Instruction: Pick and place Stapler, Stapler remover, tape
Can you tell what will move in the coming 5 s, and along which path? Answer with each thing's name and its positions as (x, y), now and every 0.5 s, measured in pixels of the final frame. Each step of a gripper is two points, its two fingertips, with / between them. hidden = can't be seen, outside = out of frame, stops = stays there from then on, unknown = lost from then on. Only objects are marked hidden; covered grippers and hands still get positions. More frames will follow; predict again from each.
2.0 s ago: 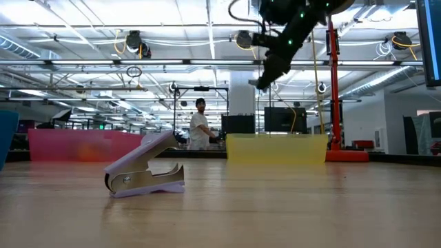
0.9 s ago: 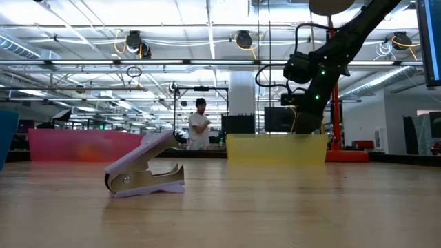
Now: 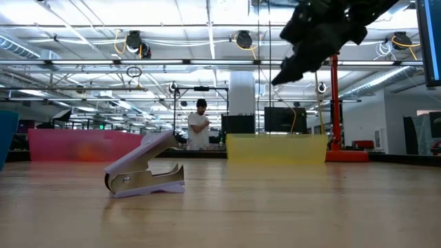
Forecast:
purple staple remover: (145, 168) (145, 168) (145, 168) (145, 168) (145, 168) (145, 168) (157, 166) (169, 165) (173, 164) stops
robot's left gripper: outside outside outside (153, 38)/(152, 17) (143, 101)/(142, 84) (148, 127)/(150, 110) (149, 134)/(152, 119) (148, 166)/(150, 155) (160, 153)/(162, 141) (156, 150)/(155, 139) (162, 149)/(162, 137)
robot's right gripper: (277, 82)/(274, 86) (309, 41)/(292, 49) (355, 97)/(336, 103) (367, 67)/(349, 75) (377, 29)/(357, 39) (378, 34)/(358, 45) (378, 37)/(359, 47) stops

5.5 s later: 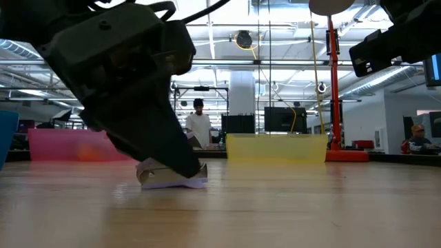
purple staple remover: (173, 164) (172, 153) (216, 90) (255, 49) (260, 48) (259, 50) (257, 54) (256, 57) (257, 66) (260, 77) (262, 88)
robot's left gripper: (175, 191)/(181, 190) (172, 196)/(173, 196) (230, 89)/(231, 86) (265, 55)/(266, 53) (268, 52)/(269, 50) (267, 53)/(268, 50) (267, 55)/(268, 52) (263, 62)/(265, 58) (262, 64)/(265, 59) (249, 83)/(255, 79) (230, 104)/(241, 101)
robot's right gripper: (374, 40)/(356, 50) (371, 41)/(353, 51) (363, 8)/(346, 21) (326, 34)/(315, 37) (279, 29)/(273, 35) (255, 45)/(251, 51) (254, 49)/(252, 52) (254, 52)/(253, 52) (253, 53)/(253, 53) (254, 67)/(254, 67) (267, 86)/(267, 86)

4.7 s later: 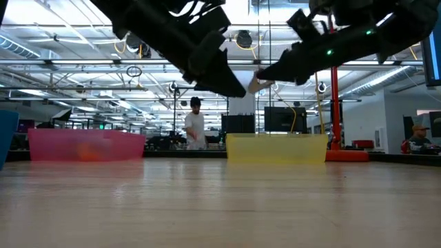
purple staple remover: (260, 81) (263, 93) (256, 118) hidden hidden hidden hidden hidden hidden hidden hidden
robot's left gripper: (239, 93)/(248, 92) (231, 103)/(243, 99) (236, 97)/(248, 91) (233, 100)/(245, 96) (233, 101)/(244, 97) (232, 101)/(243, 96) (230, 102)/(242, 95) (222, 87)/(231, 79) (143, 30)/(134, 9) (92, 56)/(70, 34) (112, 64)/(97, 44)
robot's right gripper: (257, 74)/(257, 74) (267, 90)/(267, 90) (250, 113)/(250, 113) (256, 142)/(257, 142) (256, 145)/(258, 145) (254, 143)/(261, 143) (250, 101)/(255, 103) (294, 77)/(295, 82) (319, 74)/(317, 80) (320, 68)/(319, 75) (320, 66)/(319, 73)

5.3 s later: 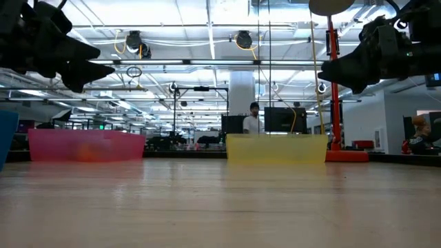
robot's left gripper: (114, 68)/(101, 51) (100, 54)/(80, 36) (100, 55)/(80, 38) (101, 54)/(81, 40) (101, 54)/(81, 40) (101, 53)/(82, 37) stops
robot's right gripper: (320, 68)/(319, 75) (321, 76)/(322, 81) (337, 69)/(330, 77) (341, 48)/(333, 57) (340, 66)/(334, 74) (341, 66)/(334, 75) (340, 62)/(334, 71) stops

